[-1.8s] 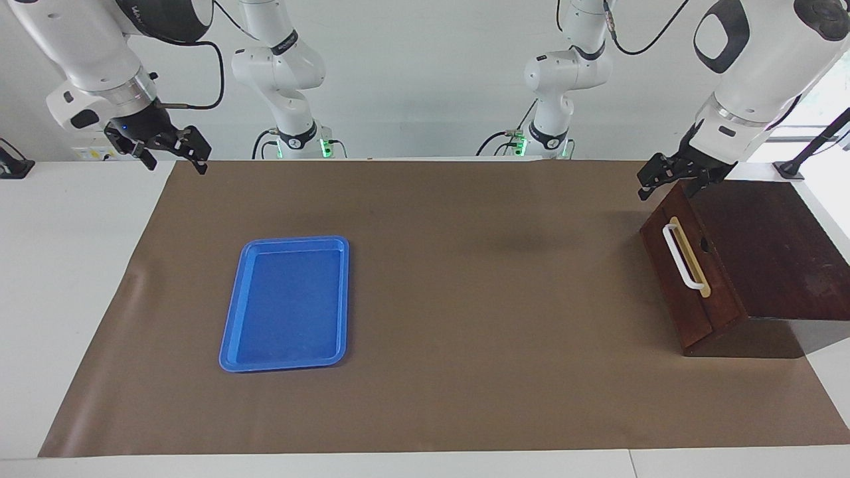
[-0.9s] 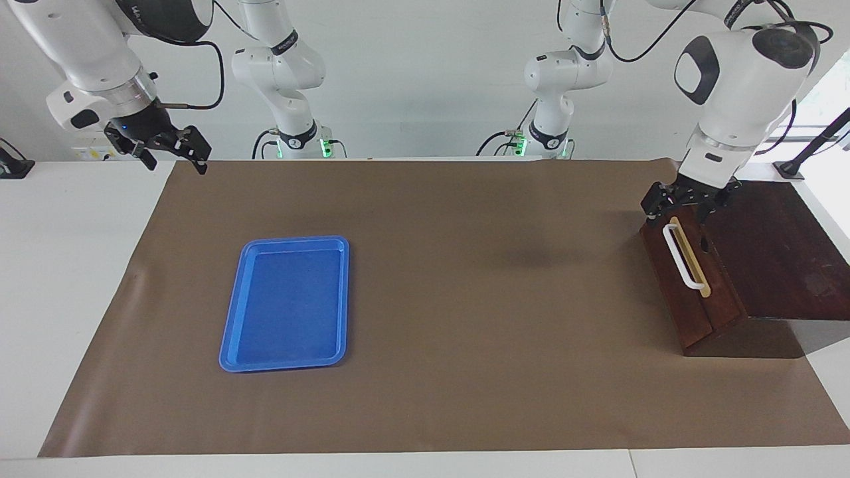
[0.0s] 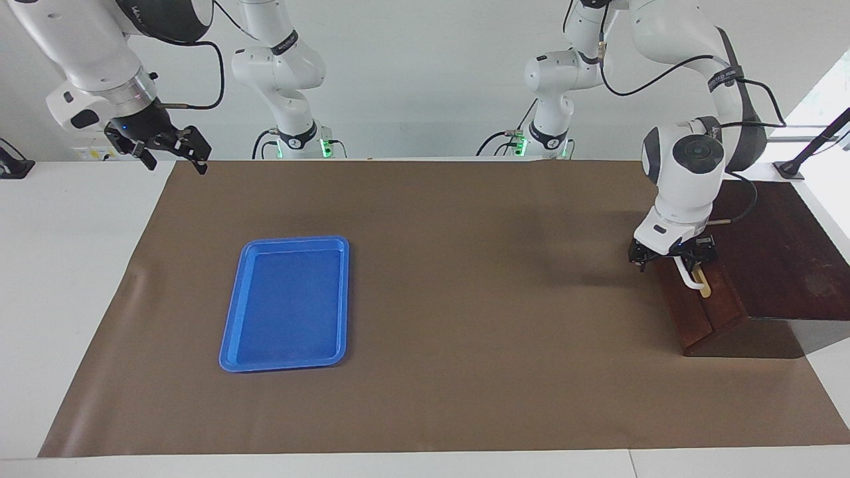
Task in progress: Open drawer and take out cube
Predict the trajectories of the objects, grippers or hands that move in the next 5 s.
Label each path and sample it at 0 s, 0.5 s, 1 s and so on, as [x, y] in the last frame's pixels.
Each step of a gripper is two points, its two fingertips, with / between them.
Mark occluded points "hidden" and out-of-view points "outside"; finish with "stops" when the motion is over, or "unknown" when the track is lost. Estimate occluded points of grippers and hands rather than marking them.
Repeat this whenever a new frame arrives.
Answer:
yellow cube: hidden [695, 246] [650, 246] [649, 246] [649, 246] [649, 246] [649, 246] [650, 248] [664, 242] [600, 244] [529, 235]
wooden drawer with white handle: [734, 262] [716, 262] [671, 262] stops
robot's left gripper: [645, 269]/[689, 268] [623, 278]/[665, 275] [572, 281]/[613, 276] [582, 271]/[623, 263] [675, 256]/[693, 230] [678, 263]/[672, 229] [672, 265]/[659, 233] [663, 266]/[651, 244] [679, 257]/[668, 237] [619, 259]/[607, 237] [520, 247]/[509, 226]
robot's right gripper: [154, 167]/[202, 171] [156, 165]/[203, 169] [156, 165]/[203, 169] [161, 170]/[211, 165] [181, 181]/[229, 163] [199, 191]/[236, 162] [264, 190]/[288, 158] [329, 182]/[341, 149] [335, 183]/[344, 150] [342, 185]/[343, 152] [358, 192]/[357, 160]

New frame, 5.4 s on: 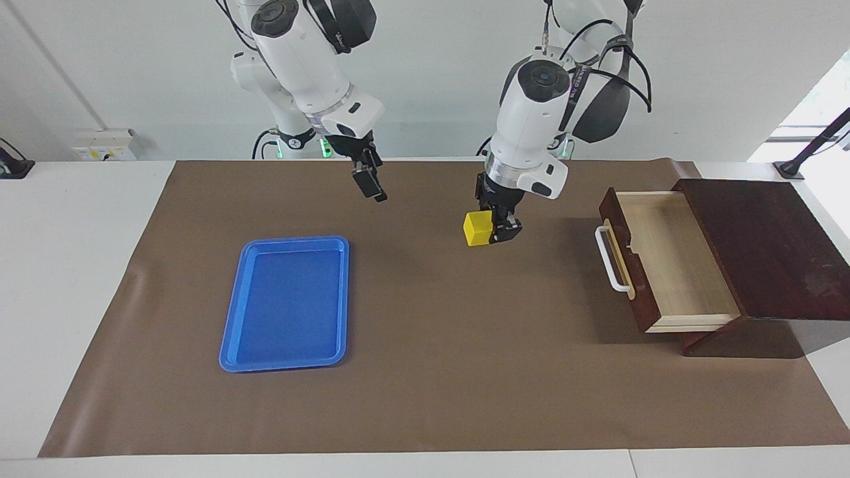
yellow cube: [478, 227] [457, 218] [454, 210] stops
robot's left gripper: [495, 241]/[484, 222] [471, 231]/[462, 212] [469, 223]/[461, 204] [470, 224]/[462, 205] [470, 224]/[462, 205] [470, 224]/[462, 205] [470, 224]/[462, 205] [470, 224]/[462, 205] [470, 224]/[463, 205] [470, 223]/[463, 204] [493, 227]/[478, 196]
robot's right gripper: [382, 199]/[378, 167] [415, 207]/[402, 178] [419, 205]/[407, 174] [427, 212]/[418, 180] [442, 216]/[434, 183] [452, 216]/[443, 184] [455, 220]/[446, 187] [458, 221]/[449, 190] [458, 220]/[452, 199] stops

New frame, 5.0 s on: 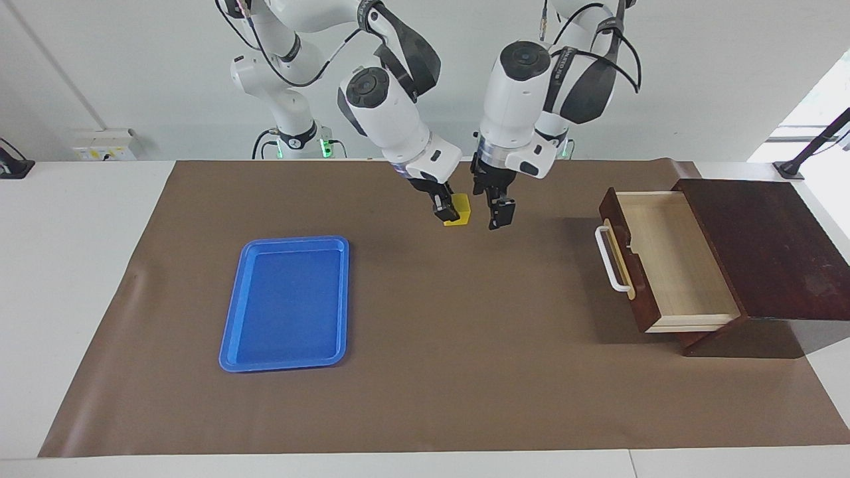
yellow cube: [456, 210] [431, 212] [381, 226] [326, 245] [283, 258] [269, 265] [273, 267] stops
wooden drawer with white handle: [671, 262] [671, 262] [677, 261] [701, 261] [732, 261] stops
robot's left gripper: [495, 227]/[480, 196] [587, 245]/[570, 211] [623, 263]/[610, 230] [664, 262]/[650, 231] [703, 256]/[688, 226] [715, 243]/[703, 211] [690, 216]/[705, 189] [678, 189]/[716, 177] [669, 184]/[712, 180] [649, 183]/[694, 183] [649, 181]/[693, 181]
robot's right gripper: [455, 219]/[451, 200] [432, 221]/[429, 201] [378, 236]/[379, 215] [322, 256]/[326, 234] [273, 271]/[275, 251] [266, 275]/[268, 257] [270, 276]/[273, 260] stops

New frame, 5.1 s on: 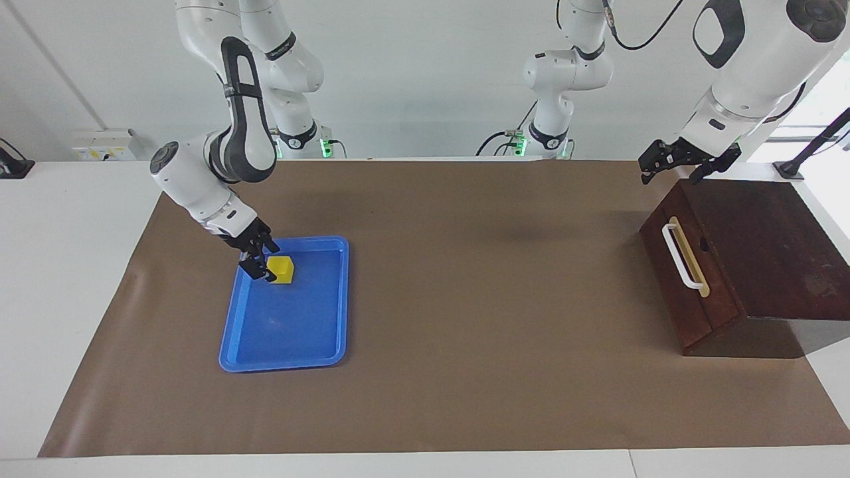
robot's left gripper: [648, 180]/[693, 180] [645, 179]/[689, 179] [629, 180]/[673, 179] stops
robot's right gripper: [274, 280]/[277, 253] [277, 279]/[282, 251] [269, 276]/[283, 245] [253, 270]/[279, 238] [226, 235]/[264, 206] [189, 182]/[236, 165] [175, 145]/[225, 144] [162, 154]/[214, 156] [172, 166]/[222, 167] stops

